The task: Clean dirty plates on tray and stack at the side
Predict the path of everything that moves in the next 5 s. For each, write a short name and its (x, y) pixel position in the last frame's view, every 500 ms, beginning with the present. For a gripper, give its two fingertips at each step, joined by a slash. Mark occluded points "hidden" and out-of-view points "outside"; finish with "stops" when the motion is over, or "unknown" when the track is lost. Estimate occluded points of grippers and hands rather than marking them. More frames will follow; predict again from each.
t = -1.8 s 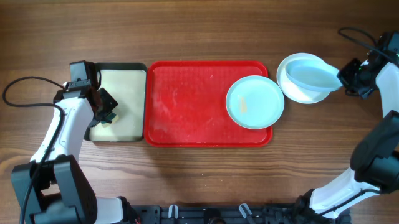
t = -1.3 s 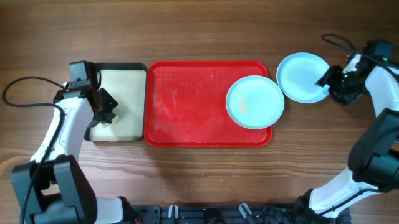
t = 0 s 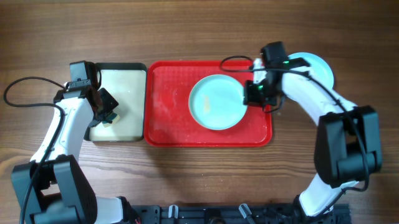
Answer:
mint green plate: (218, 102) (194, 108) (190, 108) (190, 110) stops
green and yellow sponge: (109, 117) (111, 116) (117, 112) (118, 110) (118, 110) (118, 110) (118, 110) (119, 110) (120, 109) (121, 109) (130, 106)
robot's left gripper: (103, 115)/(103, 115) (103, 115)/(103, 115) (112, 109)/(112, 109) (113, 109)/(113, 109) (113, 109)/(113, 109) (113, 109)/(113, 109) (113, 109)/(113, 109) (113, 109)/(113, 109) (113, 110)/(113, 110) (118, 109)/(118, 109) (123, 93)/(123, 93)
robot's right gripper: (244, 103)/(245, 103) (216, 99)/(216, 99) (214, 99)/(215, 98) stops

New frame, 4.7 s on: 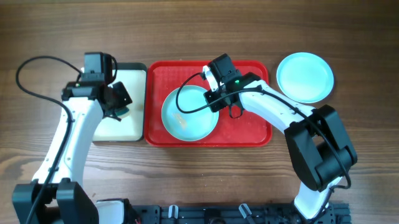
mint green plate: (190, 113) (190, 113) (189, 113) (189, 113) (196, 102) stops
green and yellow sponge: (122, 108) (136, 104) (151, 99) (163, 101) (165, 101) (172, 99) (178, 98) stops
robot's left gripper: (116, 104)/(116, 104) (132, 91)/(132, 90) (151, 89)/(151, 89) (161, 95)/(161, 95) (163, 95)/(163, 95) (169, 90)/(169, 90) (175, 90)/(175, 90) stops
robot's right gripper: (213, 99)/(213, 99) (213, 99)/(213, 99) (209, 100)/(216, 97) (208, 97)/(217, 93) (218, 96)/(218, 96) (229, 95)/(229, 95) (220, 100)/(220, 100) (220, 100)/(221, 100) (217, 95)/(226, 95) (217, 94)/(225, 94) (220, 94)/(222, 93)

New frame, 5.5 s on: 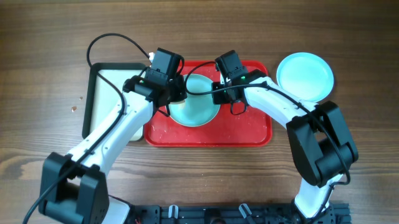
green and yellow sponge: (177, 96) (180, 102) (185, 106) (185, 101) (179, 98) (187, 103) (193, 95) (172, 92) (133, 107) (117, 114) (117, 115)
robot's left gripper: (173, 88)/(173, 88) (175, 100)/(175, 100) (182, 102)/(182, 102) (191, 97)/(191, 97) (175, 90)/(175, 90) (180, 100)/(180, 100) (205, 100)/(205, 100) (144, 88)/(145, 88) (111, 110)/(111, 110) (99, 122)/(125, 109) (99, 122)/(125, 109)

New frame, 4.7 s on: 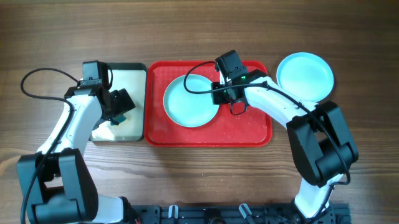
mint green plate: (191, 100) (191, 100) (191, 100) (191, 100) (189, 99) (176, 95) (148, 86) (124, 77) (123, 68) (122, 58) (124, 65)
robot's left gripper: (99, 122)/(125, 109) (99, 122)/(125, 109) (99, 122)/(125, 109) (99, 117)/(125, 104) (59, 75)/(86, 55) (17, 96)/(41, 68) stops
robot's right gripper: (218, 96)/(218, 96) (218, 95)/(218, 95) (218, 95)/(218, 95) (215, 95)/(220, 95) (216, 96)/(216, 96) (212, 83)/(212, 83) (179, 58)/(179, 58) (147, 62)/(147, 62) (138, 47)/(138, 47) (134, 41)/(134, 41) (134, 41)/(134, 41)

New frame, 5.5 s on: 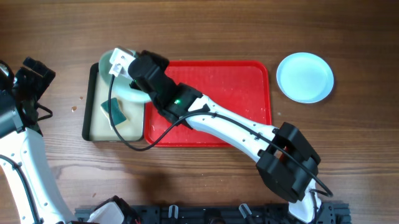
mint green plate: (127, 76) (122, 118) (147, 110) (216, 63) (284, 58) (297, 67) (305, 74) (305, 77) (302, 79) stops
robot's right gripper: (137, 56)/(138, 56) (140, 94)/(140, 94) (171, 89)/(171, 88) (248, 58)/(248, 58) (317, 70)/(317, 71) (328, 81)/(328, 82) (323, 83)/(336, 93) (297, 78)/(297, 78) (277, 88)/(277, 88) (277, 66)/(288, 69) (248, 74)/(275, 72)

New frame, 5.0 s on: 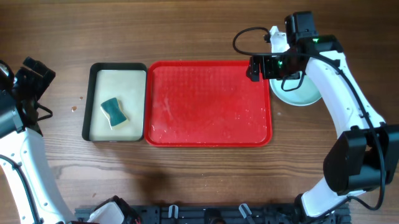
robot's right gripper: (248, 74)/(275, 72) (247, 61)/(274, 59) (247, 60)/(274, 58) (268, 42)/(303, 34) (300, 79)/(349, 61) (291, 116)/(337, 99) (284, 114)/(321, 104) (278, 116)/(311, 112) stops

